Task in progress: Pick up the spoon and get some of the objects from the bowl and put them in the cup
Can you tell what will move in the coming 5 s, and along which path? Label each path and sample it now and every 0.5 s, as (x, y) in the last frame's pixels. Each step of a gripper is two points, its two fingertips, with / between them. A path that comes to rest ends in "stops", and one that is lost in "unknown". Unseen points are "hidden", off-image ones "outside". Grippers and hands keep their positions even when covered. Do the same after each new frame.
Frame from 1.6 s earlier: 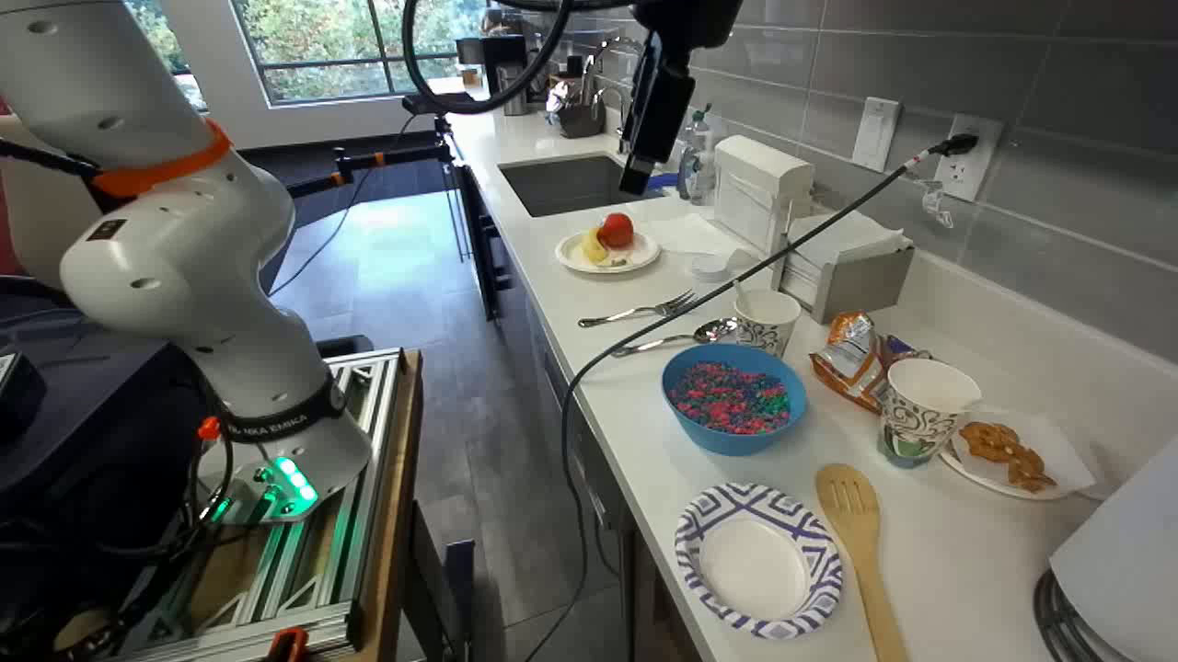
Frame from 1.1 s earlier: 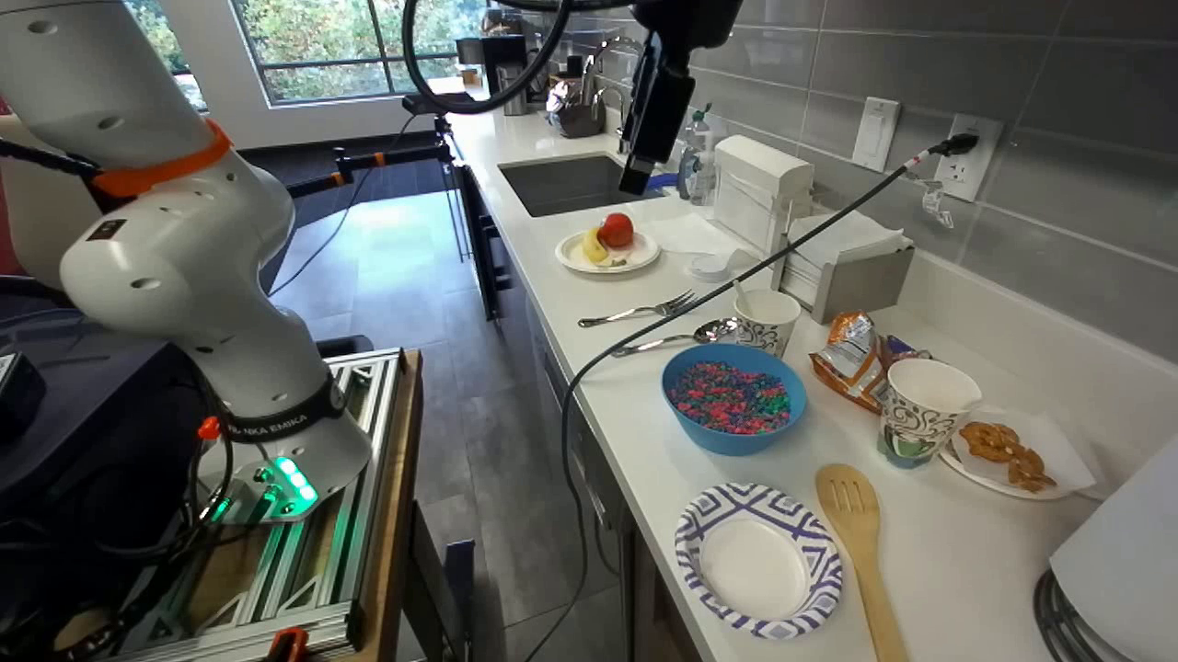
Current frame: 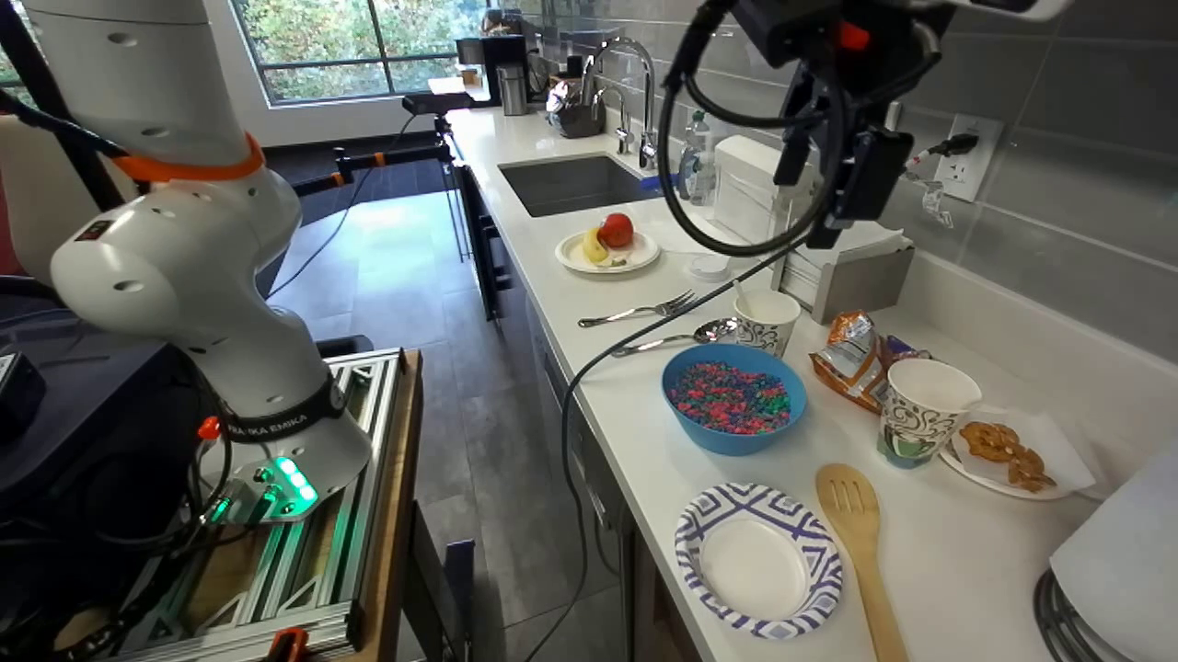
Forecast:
white plastic spoon: (939, 412) (939, 412) (939, 412) (939, 412) (939, 412) (939, 412) hidden hidden hidden (930, 397) (933, 376)
gripper: (829, 251)/(793, 192) (912, 322)/(861, 257) (934, 334)/(880, 269) (960, 387)/(900, 322) (977, 401)/(914, 336) (986, 409)/(924, 344) (980, 412)/(927, 355) (971, 407)/(924, 356) (962, 396)/(929, 360) (945, 375)/(942, 372) (958, 354)/(955, 351)

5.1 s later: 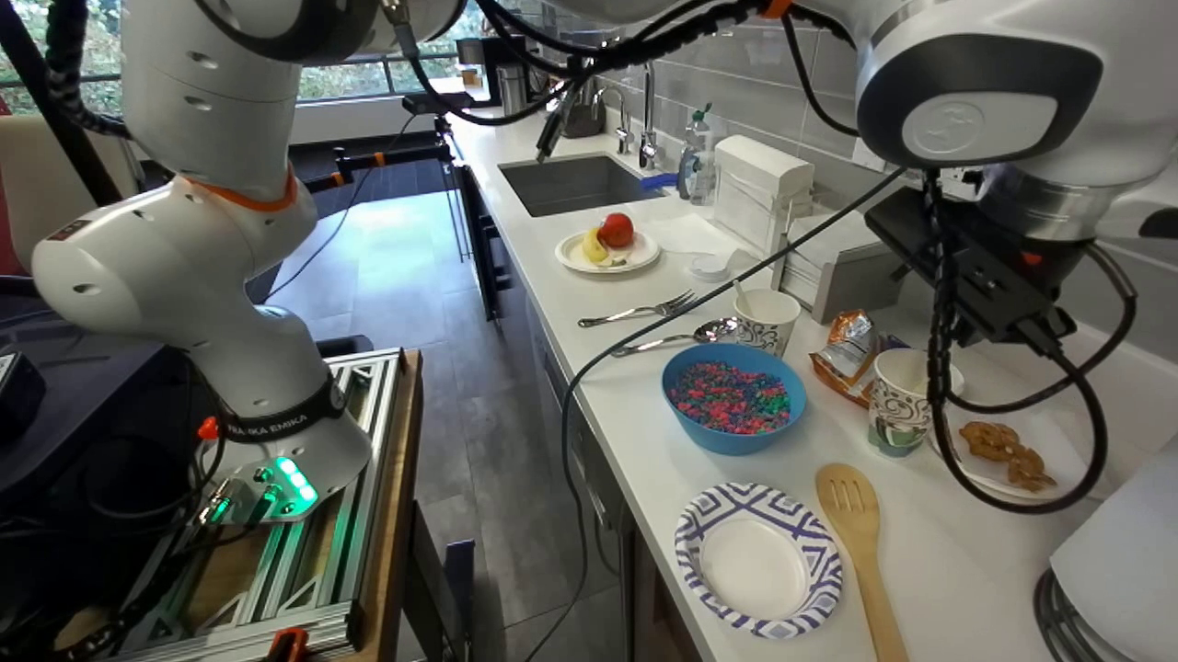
white plastic spoon: (933, 364) (933, 324) (881, 326) (814, 338) (771, 359) (760, 388) (747, 401) (742, 397) (737, 392) (729, 386) (725, 379)
gripper: (966, 342)/(963, 339) (973, 294)/(970, 291) (931, 294)/(928, 290) (808, 313)/(806, 309) (822, 334)/(820, 330) (800, 373)/(798, 369) (784, 384)/(782, 380) (779, 381)/(778, 377) (769, 381)/(768, 378) (755, 379)/(754, 376) (758, 377)/(757, 373)

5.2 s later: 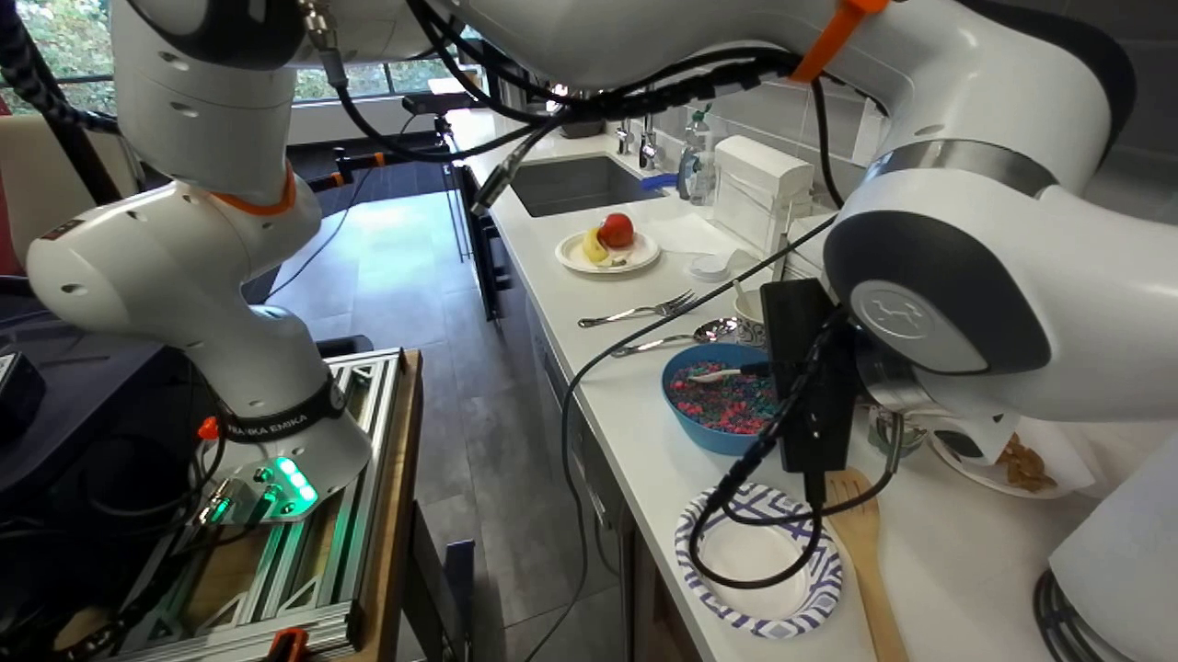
white plastic spoon: (725, 373) (744, 366) (758, 347) (760, 326) hidden hidden hidden hidden hidden hidden hidden
gripper: (763, 374)/(763, 370) (785, 368)/(785, 364) (804, 357)/(804, 353) (831, 336)/(831, 332) (881, 311)/(882, 307) (923, 319)/(923, 314) (964, 354)/(965, 349) (973, 371)/(974, 367) (976, 373)/(977, 368) (981, 374)/(982, 369) (970, 371)/(971, 367)

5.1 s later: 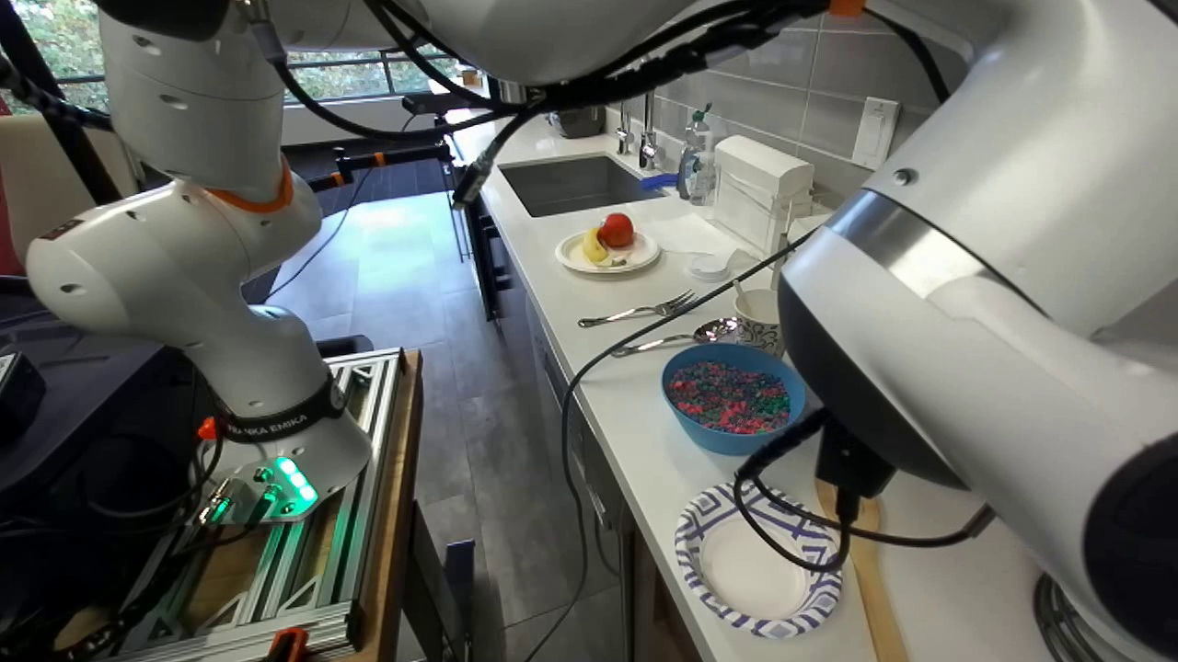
white plastic spoon: hidden hidden hidden hidden hidden (935, 368) (934, 360) (931, 350) (926, 345) (908, 326) (836, 313)
gripper: (965, 369)/(966, 365) (971, 369)/(972, 365) (973, 367)/(974, 363) (976, 361)/(976, 357) (974, 357)/(974, 352) (966, 347)/(966, 343) (959, 332)/(958, 328) (964, 314)/(963, 310) (956, 310)/(955, 306) (949, 293)/(948, 289) (872, 273)/(871, 269)

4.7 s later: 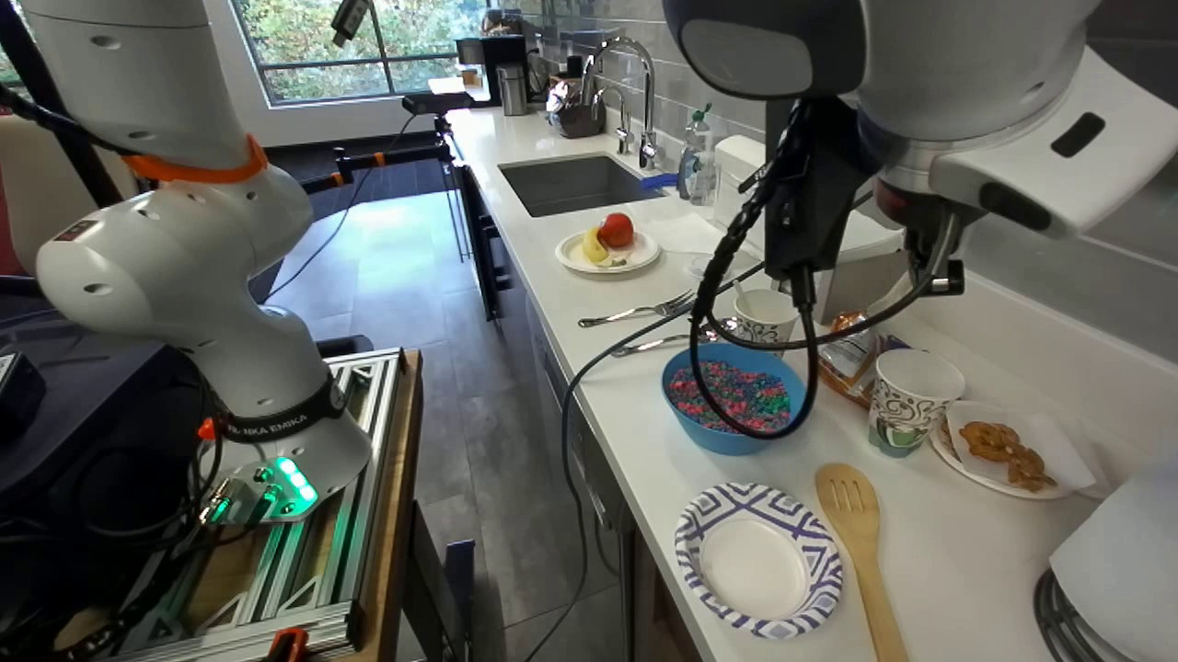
white plastic spoon: (889, 305) (796, 321) (777, 357) (771, 380) (761, 398) (751, 408) (746, 407) hidden hidden hidden hidden
gripper: (921, 270)/(921, 266) (831, 296)/(830, 292) (797, 347)/(796, 342) (795, 363)/(794, 358) (787, 384)/(786, 380) (773, 386)/(772, 382) (767, 393)/(767, 390) (763, 399)/(763, 396) (761, 414)/(761, 400) (769, 430)/(768, 371) (757, 379)/(740, 311)

